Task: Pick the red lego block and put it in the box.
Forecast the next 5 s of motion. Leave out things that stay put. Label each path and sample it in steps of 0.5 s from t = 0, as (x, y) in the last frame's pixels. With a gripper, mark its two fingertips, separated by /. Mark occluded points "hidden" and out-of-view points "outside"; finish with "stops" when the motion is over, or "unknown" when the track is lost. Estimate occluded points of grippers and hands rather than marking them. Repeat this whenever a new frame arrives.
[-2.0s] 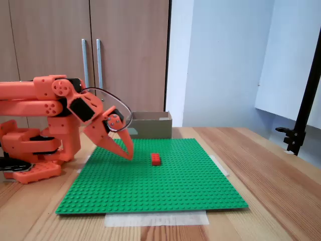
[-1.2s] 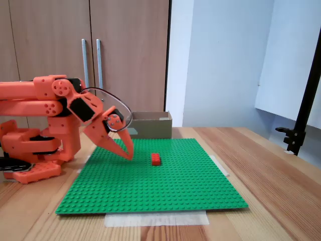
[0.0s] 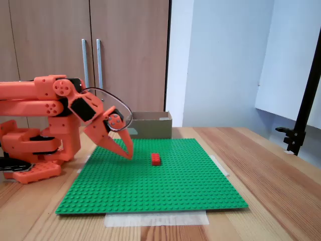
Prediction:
gripper: (126, 170)/(126, 170) (130, 159)/(130, 159) (136, 146)/(136, 146) (143, 136)/(143, 136) (146, 131)/(147, 131) (150, 131)/(150, 131) (155, 135)/(157, 135) (152, 146)/(159, 145) (151, 150)/(168, 150) (152, 155)/(171, 155) (147, 162)/(166, 162)

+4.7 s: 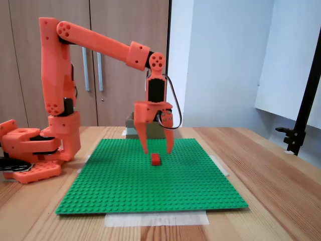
red lego block: (155, 159) (155, 159) (155, 159) (155, 159) (155, 159) (154, 159) (157, 156) (164, 145) (166, 128) (160, 112) (155, 100)
gripper: (151, 158)/(170, 158) (148, 163)/(167, 162) (149, 164)/(168, 164) (150, 166)/(165, 166) (150, 165)/(162, 165) (152, 165)/(160, 165) (154, 164)/(160, 164) (164, 152)/(170, 151) (167, 133)/(172, 132) (160, 116)/(165, 114) (156, 104)/(160, 102)

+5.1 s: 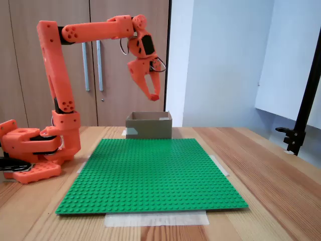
red lego block: (154, 97) (154, 100) (154, 103) (149, 109) (150, 112) (151, 114) (151, 115) (151, 115) hidden hidden hidden
gripper: (155, 101)/(159, 99) (154, 100)/(158, 98) (155, 106)/(158, 104) (149, 112)/(153, 111) (150, 116)/(153, 115) (151, 116)/(154, 115) (151, 118)/(154, 116) (150, 118)/(154, 116) (148, 115)/(153, 113) (150, 103)/(150, 103) (154, 97)/(154, 97)

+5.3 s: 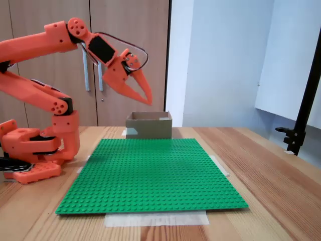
gripper: (154, 105)/(155, 104) (144, 140)/(144, 140) (140, 152)/(141, 152) (138, 159)/(138, 159) (135, 164)/(135, 164) stops

